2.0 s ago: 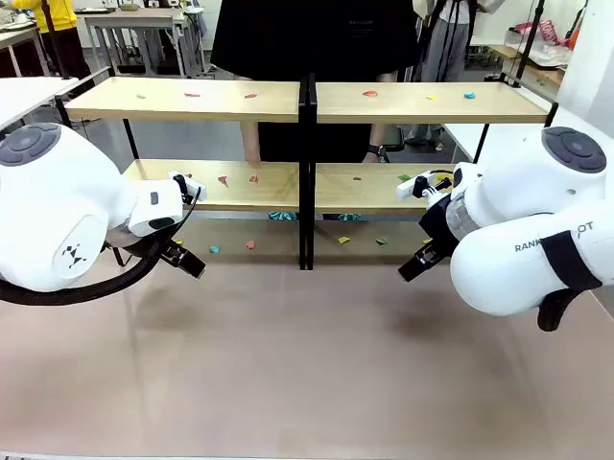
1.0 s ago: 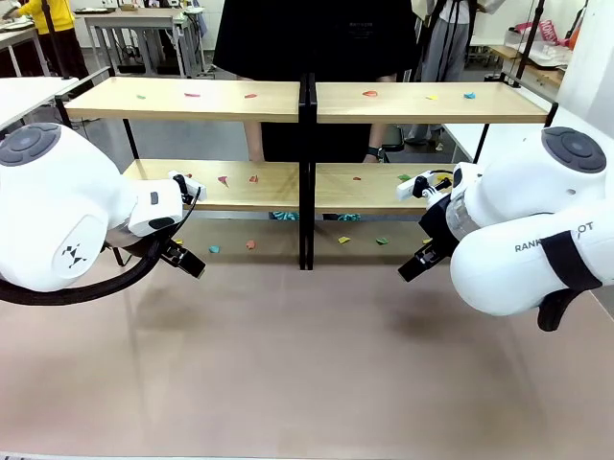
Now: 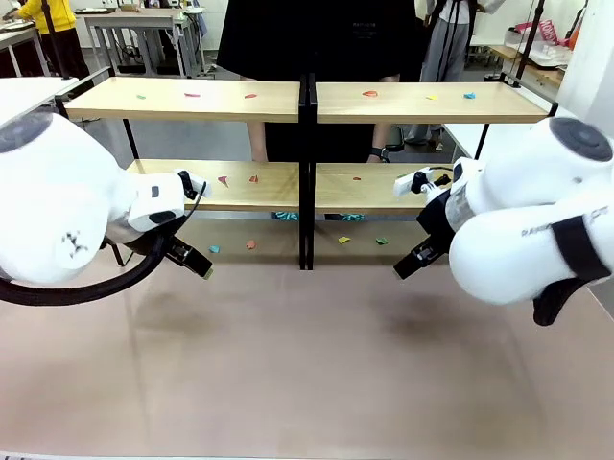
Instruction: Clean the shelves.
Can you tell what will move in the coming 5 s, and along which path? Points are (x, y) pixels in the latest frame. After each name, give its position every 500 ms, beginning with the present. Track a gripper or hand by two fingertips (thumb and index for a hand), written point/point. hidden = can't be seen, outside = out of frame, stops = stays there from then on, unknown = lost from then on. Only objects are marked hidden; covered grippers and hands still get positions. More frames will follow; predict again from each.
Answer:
turquoise microfiber duster: (349, 203) (349, 203) (341, 183) (326, 149) (333, 104) (346, 55) (359, 6) (377, 6) (395, 6) (415, 20) (415, 20)
hand on the right: (357, 196)/(363, 208) (357, 196)/(363, 208) (353, 179)/(357, 191) (346, 150)/(348, 163) (346, 103)/(346, 115) (347, 52)/(346, 62) (349, 1)/(345, 10) (357, 10)/(358, 19) (365, 19)/(372, 29) (369, 25)/(379, 36) (369, 23)/(380, 36)
robot's left gripper: (207, 279)/(175, 259) (130, 190)/(102, 171) outside outside outside outside outside outside outside stops
robot's right gripper: (426, 254)/(394, 275) (503, 183)/(470, 202) outside/(611, 159) outside outside outside outside/(611, 149) outside outside outside outside

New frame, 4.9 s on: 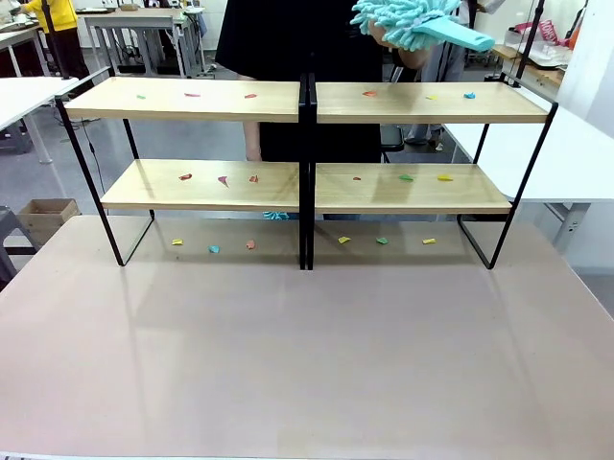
turquoise microfiber duster: (415, 21) (413, 17) (412, 16) (411, 15) (410, 14) (409, 14) (407, 11) (421, 10) (500, 13) (577, 57) (602, 151)
turquoise microfiber duster: (276, 203) (276, 203) (276, 203) (276, 203) (276, 203) (277, 203) (278, 203) (283, 204) (295, 206) (283, 206) (268, 204)
hand on the left: (269, 199)/(262, 208) (269, 199)/(262, 208) (269, 199)/(262, 208) (269, 199)/(262, 208) (269, 199)/(262, 208) (269, 199)/(262, 208) (270, 199)/(264, 208) (273, 200)/(266, 209) (279, 204)/(271, 212) (277, 211)/(268, 218) (276, 211)/(266, 218)
hand on the right: (369, 24)/(380, 36) (368, 20)/(379, 34) (368, 19)/(379, 32) (368, 18)/(378, 31) (367, 18)/(378, 31) (366, 18)/(377, 30) (365, 17)/(372, 26) (359, 35)/(366, 45) (377, 136)/(382, 148) (389, 205)/(392, 216) (386, 211)/(392, 220)
robot's right gripper: outside outside (580, 50)/(565, 11) (500, 43)/outside (447, 53)/outside (425, 40)/(423, 29) (424, 36)/(423, 33) (424, 41)/(422, 33) (483, 27)/(481, 18) outside outside

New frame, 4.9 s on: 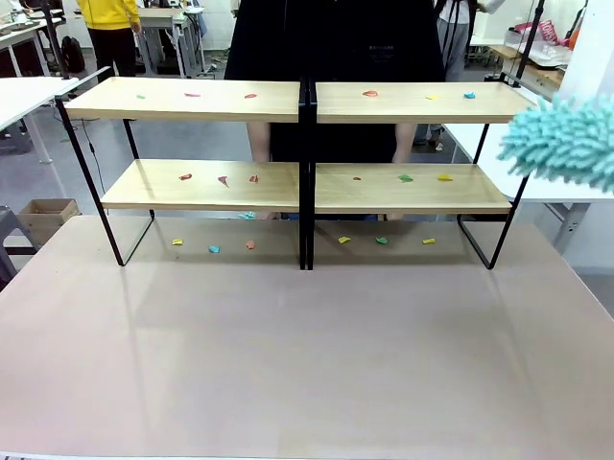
turquoise microfiber duster: (602, 149) (601, 158) (601, 157) (601, 157) (601, 157) (556, 69) (462, 50) (419, 41) (343, 42) (303, 66) (267, 83)
turquoise microfiber duster: (266, 203) (278, 205) (321, 186) (341, 139) (326, 188) (312, 172) (276, 145) (271, 170) (266, 199) (249, 206) (224, 209)
red paper scrap: (250, 96) (250, 96) (250, 96) (250, 96) (250, 96) (250, 96) (250, 96) (250, 96) (250, 96) (248, 96) (229, 96)
blue paper scrap: (214, 249) (214, 249) (214, 249) (214, 249) (214, 249) (214, 249) (214, 249) (214, 249) (214, 249) (214, 249) (199, 249)
orange paper scrap: (250, 244) (250, 244) (250, 244) (250, 244) (250, 244) (250, 244) (250, 244) (250, 244) (250, 244) (234, 245) (203, 244)
hand on the left: (275, 211)/(266, 218) (276, 210)/(269, 218) (312, 178)/(305, 190) (324, 137)/(319, 153) (301, 125)/(293, 133) (292, 113)/(291, 137) (258, 82)/(252, 96) (264, 118)/(255, 128) (267, 149)/(258, 156) (260, 156)/(249, 162) (247, 158)/(234, 161)
hand on the right: (386, 211)/(392, 219) (386, 213)/(390, 220) (368, 163)/(360, 177) (336, 149)/(322, 159) (321, 150)/(318, 161) (312, 142)/(307, 155) (367, 170)/(365, 184) (365, 167)/(362, 181) (369, 169)/(366, 184) (365, 168)/(363, 182) (364, 167)/(362, 182)
robot's right gripper: outside outside outside outside outside outside (528, 95)/(523, 94) (520, 85)/(515, 85) (392, 75)/(385, 75) (345, 106)/(338, 107) (309, 119)/(302, 120)

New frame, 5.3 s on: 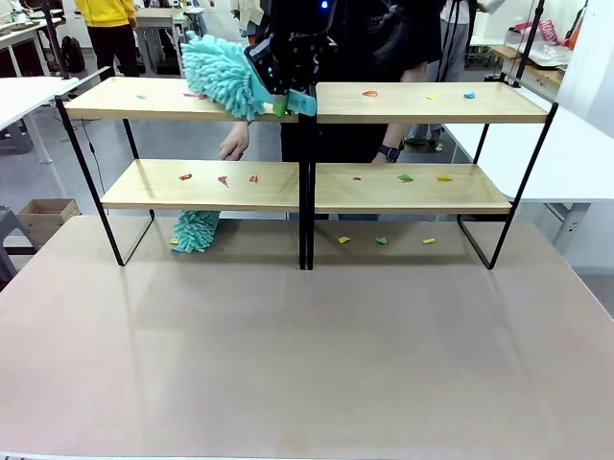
turquoise microfiber duster: (240, 80) (222, 80) (203, 80) (298, 74) (421, 67) (543, 61) (594, 141) (607, 202) (608, 235) (603, 244) (598, 254)
turquoise microfiber duster: (203, 211) (184, 211) (165, 211) (190, 206) (226, 200) (261, 195) (290, 195) (309, 197) (321, 197) (320, 192) (319, 187)
light green paper scrap: (141, 97) (164, 177) (187, 257) (193, 273) stops
pink paper scrap: (192, 95) (177, 167) (162, 239) (159, 259) (159, 267) (158, 275) stops
red paper scrap: (202, 97) (188, 159) (175, 221) (180, 241) (191, 249) (201, 258) stops
yellow paper scrap: (175, 242) hidden hidden hidden hidden (141, 241) stops
blue paper scrap: (177, 249) (155, 250) (134, 252) (118, 253) (103, 253) (88, 254) stops
orange paper scrap: (175, 240) hidden hidden hidden hidden (142, 240) stops
hand on the left: (236, 158)/(222, 160) (222, 159)/(207, 160) (208, 160)/(192, 159) (226, 160)/(211, 161) (252, 160)/(239, 163) (278, 160)/(266, 165) (299, 178)/(291, 188) (303, 195)/(296, 206) (296, 209)/(290, 218) (298, 184)/(293, 195) (301, 159)/(295, 171)
hand on the right: (368, 170)/(366, 184) (367, 168)/(365, 183) (366, 167)/(364, 181) (369, 168)/(367, 182) (373, 168)/(371, 183) (377, 169)/(375, 184) (400, 183)/(400, 197) (406, 198)/(409, 210) (399, 213)/(404, 221) (402, 203)/(406, 214) (405, 194)/(408, 206)
robot's right gripper: (287, 114)/(280, 115) (278, 102)/(273, 104) (306, 86)/(305, 88) (356, 36)/(358, 36) (494, 20)/(497, 16) outside outside outside outside stops

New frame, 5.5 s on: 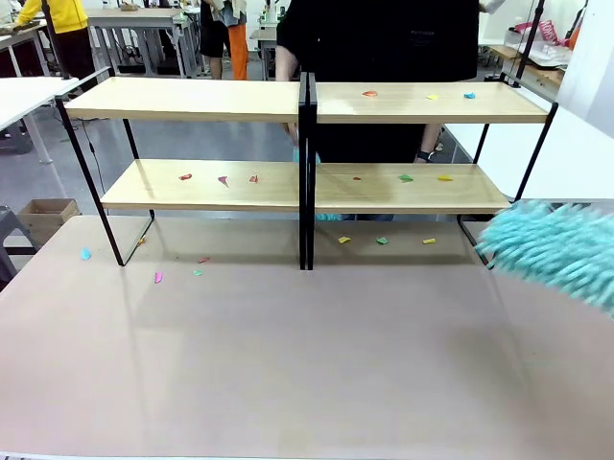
turquoise microfiber duster: (593, 264) (553, 353) (504, 324) (459, 300) (426, 289) (399, 275) (383, 265) (409, 258) (461, 252) (486, 244) (468, 250)
turquoise microfiber duster: (319, 182) (324, 68) (329, 45) (353, 62) (403, 65) (445, 66) (470, 66) (478, 67) (476, 68) (457, 40) (399, 93)
yellow paper scrap: (432, 97) (432, 97) (432, 97) (432, 97) hidden hidden hidden hidden (481, 191) stops
yellow paper scrap: (429, 241) (429, 241) (429, 241) (429, 241) (429, 241) (429, 241) (429, 241) hidden hidden (463, 245) hidden
hand on the left: (303, 134)/(298, 148) (305, 33)/(299, 46) (330, 16)/(323, 26) (359, 24)/(349, 36) (388, 34)/(379, 50) (414, 40)/(406, 57) (431, 40)/(423, 55) (432, 39)/(428, 53) (426, 38)/(427, 52) (400, 29)/(402, 42) (332, 84)/(333, 97)
hand on the right: (408, 185)/(410, 198) (403, 182)/(405, 196) (401, 181)/(403, 194) (402, 180)/(404, 194) (402, 180)/(404, 193) (403, 179)/(404, 193) (403, 179)/(405, 193) (404, 179)/(406, 193) (404, 179)/(406, 193) (401, 179)/(403, 193) (395, 180)/(397, 193)
robot's right gripper: outside outside outside (516, 342)/(513, 342) (502, 335)/(498, 335) (452, 316)/(448, 316) (421, 312)/(417, 312) (431, 300)/(426, 299) (476, 294)/(470, 292) (512, 273)/(505, 271) (489, 285)/(483, 283)

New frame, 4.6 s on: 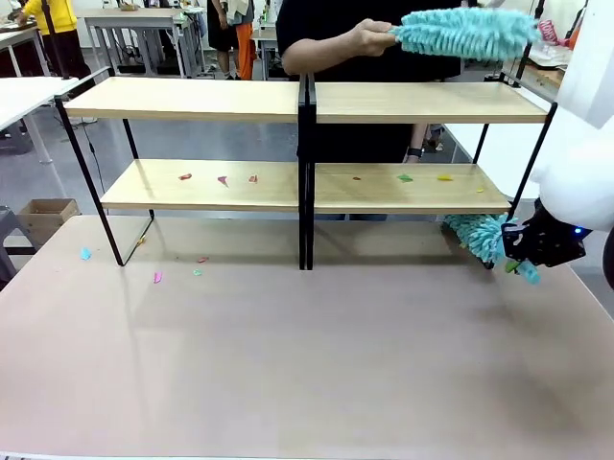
turquoise microfiber duster: (490, 242) (462, 252) (489, 280) (574, 418) (583, 417) (580, 403) (529, 335) (494, 286) (496, 266) (512, 256) (518, 253)
turquoise microfiber duster: (453, 34) (386, 107) (312, 195) (297, 194) (300, 194) (302, 193) (303, 191) (296, 171) (282, 127) (276, 113) (275, 132)
hand on the left: (393, 27)/(396, 39) (317, 98)/(317, 111) (294, 192)/(288, 204) (280, 201)/(273, 211) (282, 199)/(276, 210) (286, 195)/(279, 207) (295, 183)/(288, 195) (292, 146)/(286, 158) (275, 77)/(269, 90) (270, 55)/(261, 65) (272, 75)/(263, 80)
hand on the right: (400, 179)/(402, 193) (394, 180)/(396, 194) (385, 184)/(388, 197) (386, 191)/(389, 204) (389, 189)/(392, 202) (394, 186)/(397, 200) (403, 184)/(405, 198) (403, 182)/(404, 195) (397, 180)/(397, 194) stops
robot's right gripper: (509, 273)/(502, 271) (495, 285)/(489, 284) (550, 310)/(545, 308) outside outside outside outside (558, 322)/(556, 319) (538, 303)/(534, 301) (557, 296)/(550, 295) (566, 284)/(558, 285)

